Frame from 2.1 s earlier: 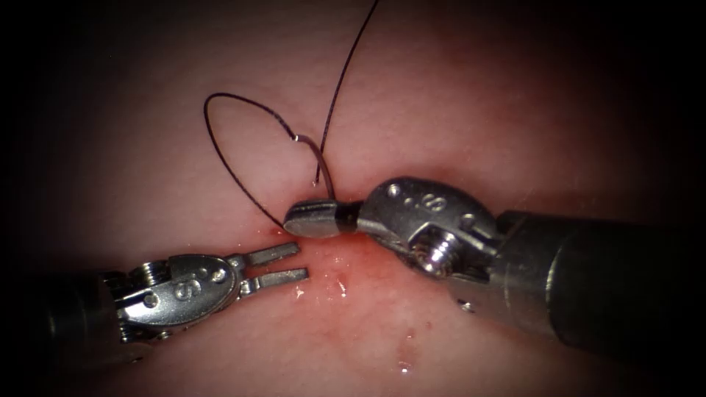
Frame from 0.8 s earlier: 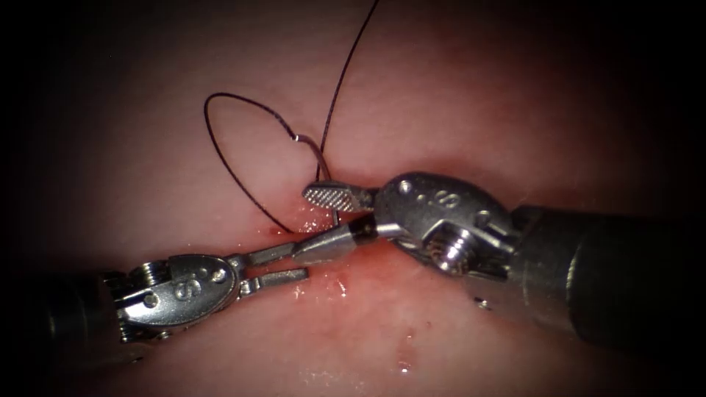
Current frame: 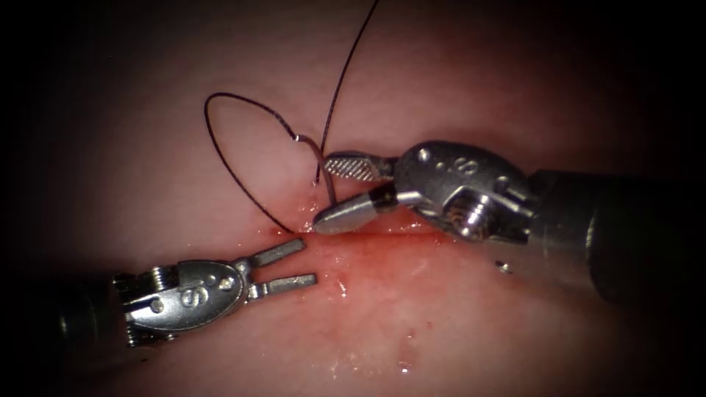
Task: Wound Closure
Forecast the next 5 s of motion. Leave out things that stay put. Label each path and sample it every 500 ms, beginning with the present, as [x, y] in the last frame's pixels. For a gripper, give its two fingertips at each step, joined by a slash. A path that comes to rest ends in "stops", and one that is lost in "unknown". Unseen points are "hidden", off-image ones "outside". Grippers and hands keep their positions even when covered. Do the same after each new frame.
curved suture needle: [327, 185] [327, 185] [327, 185] [327, 186] [329, 185] [332, 188] [338, 190] [342, 189] [346, 187] stops
black suture thread: [280, 125] [280, 125] [280, 125] [280, 123] [281, 122] [283, 123] [287, 123] [291, 121] [293, 119] [293, 115] [293, 112]
left gripper: [302, 243]/[316, 279] [296, 230]/[313, 292] [289, 236]/[295, 298] [292, 257]/[294, 312] [293, 278]/[295, 327] [306, 300]/[307, 343] [323, 315]/[324, 346] [329, 321]/[329, 344] [328, 325]/[327, 345] [322, 326]/[320, 345] [322, 328]/[321, 344]
right gripper: [323, 164]/[313, 227] [312, 129]/[302, 193] [299, 116]/[290, 180] [284, 124]/[277, 163] [285, 130]/[280, 150] [291, 128]/[284, 148] [301, 127]/[293, 147] [309, 126]/[301, 146] [317, 124]/[309, 144] [320, 108]/[310, 127] [319, 110]/[304, 132]

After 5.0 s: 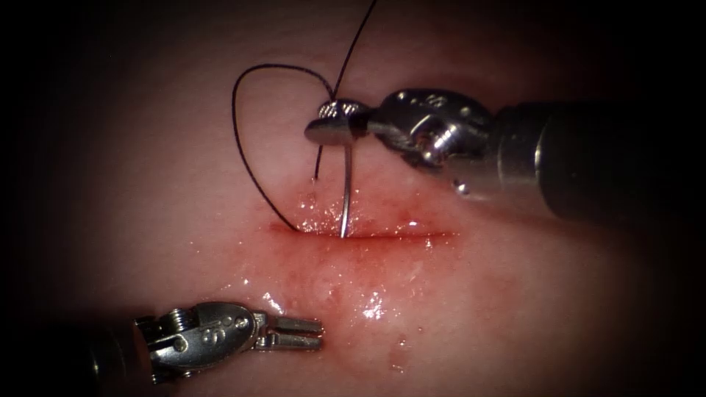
curved suture needle: [346, 183] [345, 184] [346, 186] [352, 196] [339, 218] [317, 276] [317, 298] [316, 304] [324, 265] [329, 258] [332, 257]
black suture thread: [293, 112] [293, 111] [298, 110] [302, 114] [296, 124] [281, 135] [280, 141] [279, 141] [287, 144] [293, 136] [296, 131]
left gripper: [322, 328]/[321, 344] [320, 326]/[320, 343] [320, 328]/[320, 343] [319, 329]/[319, 344] [318, 335]/[318, 350] [314, 337]/[314, 351] [311, 341]/[311, 354] [310, 336]/[310, 351] [303, 315]/[304, 343] [298, 299]/[301, 344] [306, 295]/[309, 346]
right gripper: [319, 110]/[304, 132] [317, 112]/[301, 135] [314, 125]/[307, 133] [323, 139]/[319, 147] [307, 159]/[301, 167] [280, 229]/[275, 237] [281, 250]/[276, 257] [279, 246]/[274, 254] [291, 175]/[282, 184] [353, 149]/[336, 169] [380, 153]/[366, 175]

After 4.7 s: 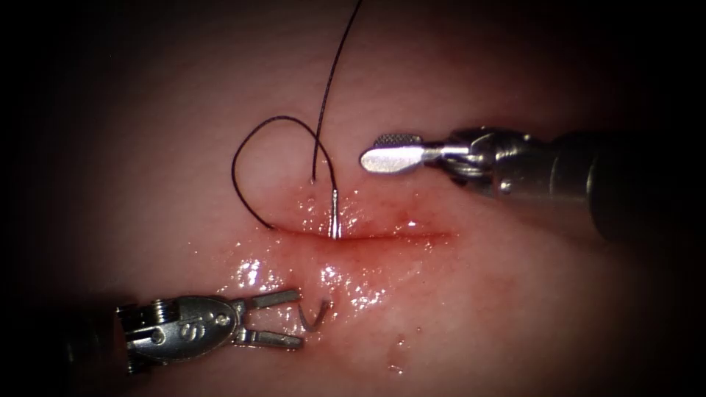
curved suture needle: [330, 258] [333, 257] [334, 254] [334, 251] [329, 245] [324, 238] [312, 229] [281, 227] [237, 225] [200, 210] [175, 176]
black suture thread: [295, 131] [297, 130] [297, 130] [299, 130] [305, 138] [311, 145] [313, 153] [315, 164] [318, 171] [317, 170] [312, 165]
left gripper: [299, 294]/[302, 344] [311, 296]/[313, 347] [325, 286]/[327, 345] [336, 278]/[339, 339] [342, 272]/[344, 317] [348, 266]/[350, 295] [344, 259]/[346, 276] [317, 245]/[318, 256] [276, 231]/[274, 238] [242, 213]/[237, 228] [221, 178]/[221, 210]
right gripper: [375, 140]/[361, 161] [383, 161]/[370, 184] [388, 175]/[376, 199] [392, 190]/[382, 218] [390, 211]/[385, 252] [388, 231]/[388, 286] [367, 259]/[371, 324] [343, 280]/[346, 347] [338, 279]/[340, 346] [336, 276]/[338, 342] [335, 272]/[335, 339]

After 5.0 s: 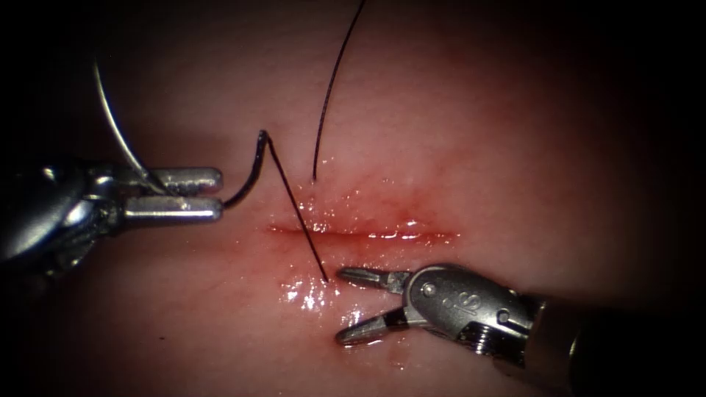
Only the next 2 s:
curved suture needle: [175, 176] [138, 105] hidden hidden hidden
black suture thread: [312, 165] [295, 143] [289, 140] [277, 144] [282, 135]
left gripper: [221, 178]/[221, 210] [161, 101]/[171, 136] [115, 2]/[128, 30] outside [139, 85]/[152, 117]

